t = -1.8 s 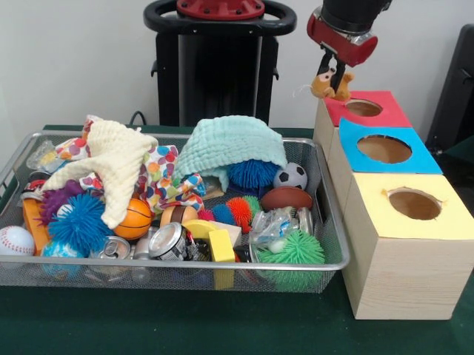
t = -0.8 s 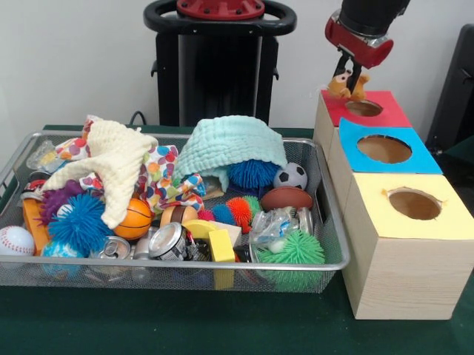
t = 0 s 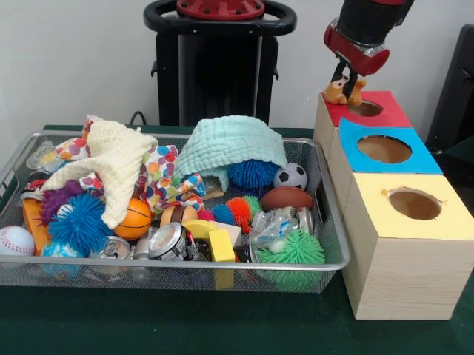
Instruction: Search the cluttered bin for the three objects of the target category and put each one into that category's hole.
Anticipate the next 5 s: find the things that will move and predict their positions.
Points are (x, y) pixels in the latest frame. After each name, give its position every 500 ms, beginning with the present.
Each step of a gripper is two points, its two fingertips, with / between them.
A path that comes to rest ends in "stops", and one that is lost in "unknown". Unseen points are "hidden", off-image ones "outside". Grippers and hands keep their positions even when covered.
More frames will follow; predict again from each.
small orange plush bear: (344, 92) (347, 93) (353, 97) (357, 101) (358, 103) (358, 104) hidden hidden hidden hidden hidden
gripper: (334, 92)/(331, 89) (336, 93)/(333, 90) (343, 96)/(340, 93) (353, 101)/(339, 91) (357, 103)/(339, 90) (361, 104)/(343, 91) (362, 89)/(344, 76) (372, 70)/(354, 58) (355, 74)/(338, 61) (285, 85)/(270, 70) (247, 95)/(234, 80)

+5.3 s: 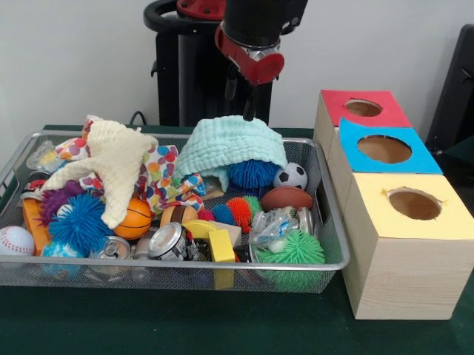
mint green cloth: (228, 146) (228, 146) (228, 146) (228, 146) (228, 146) (228, 146) (226, 147) (223, 147) (212, 147) (201, 146) (200, 135)
blue spiky ball: (253, 168) (253, 168) (253, 168) (253, 168) (253, 168) (253, 169) (251, 171) (240, 172) (210, 162) (183, 147) (181, 126)
gripper: (241, 110)/(227, 94) (232, 142)/(216, 127) (227, 157)/(209, 143) (237, 160)/(218, 148) (244, 163)/(226, 151) (249, 167)/(230, 156) (239, 163)/(234, 160) (221, 158)/(221, 158) (189, 140)/(189, 140) (167, 123)/(167, 123) (170, 101)/(170, 101)

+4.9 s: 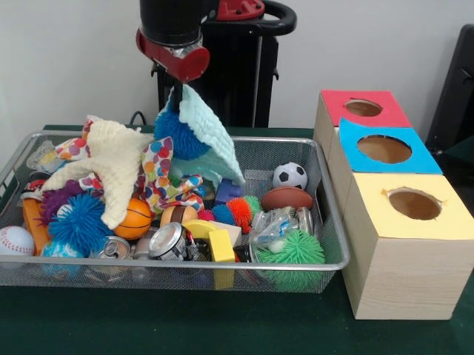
mint green cloth: (200, 138) (199, 123) (181, 95) (175, 74) (175, 58) (187, 57) (201, 76) (217, 104) (236, 121) (241, 135) (243, 157)
blue spiky ball: (181, 133) (179, 98) (163, 75) (159, 49) (160, 26) (175, 28) (196, 48) (221, 80) (246, 98) (260, 118) (251, 167)
gripper: (169, 105)/(169, 105) (165, 65)/(165, 65) (148, 42)/(148, 42) (143, 17)/(143, 17) outside outside (179, 11)/(179, 11) (206, 51)/(206, 51) (232, 71)/(232, 71) (247, 85)/(244, 84) (259, 93)/(234, 86)

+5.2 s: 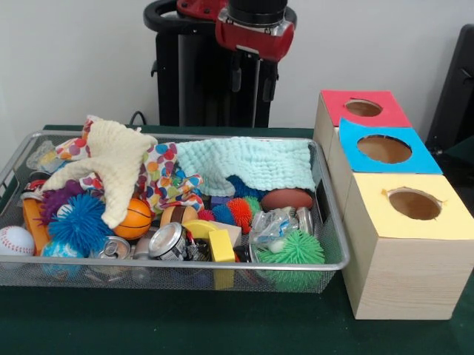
crushed clear plastic bottle: (273, 226) (273, 226) (273, 226) (273, 226) (273, 226) (273, 234) (272, 239) (274, 237) (277, 235) (270, 231) (263, 229)
crushed silver can: (299, 222) (299, 222) (299, 222) (299, 222) (299, 222) (303, 225) (302, 228) (302, 224) (302, 225) (288, 218) (289, 217)
gripper: (260, 96)/(236, 89) (276, 126)/(251, 120) (274, 154)/(251, 148) (267, 177)/(244, 170) (276, 195)/(253, 188) (289, 207)/(266, 201) (287, 220)/(265, 212) (280, 223)/(274, 221) (275, 219)/(275, 219) (248, 187)/(248, 187) (231, 170)/(221, 166)

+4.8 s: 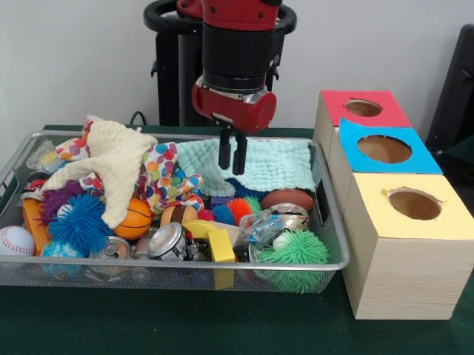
gripper: (228, 168)/(227, 168) (249, 176)/(225, 167) (257, 195)/(234, 186) (258, 215)/(235, 207) (283, 216)/(258, 209) (305, 201)/(277, 194) (283, 164)/(256, 155) (230, 141)/(205, 130) (192, 139)/(168, 128) (157, 140)/(135, 129) (166, 144)/(142, 133)

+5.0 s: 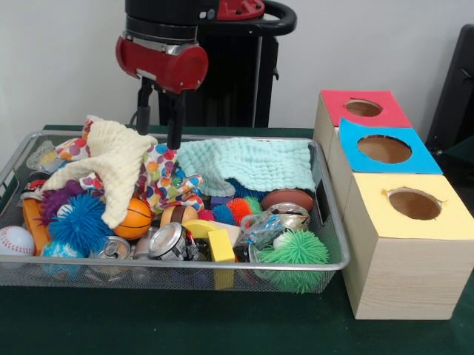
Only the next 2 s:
gripper: (163, 143)/(140, 133) (192, 145)/(167, 135) (221, 137)/(193, 128) (218, 127)/(190, 118) (212, 143)/(185, 133)

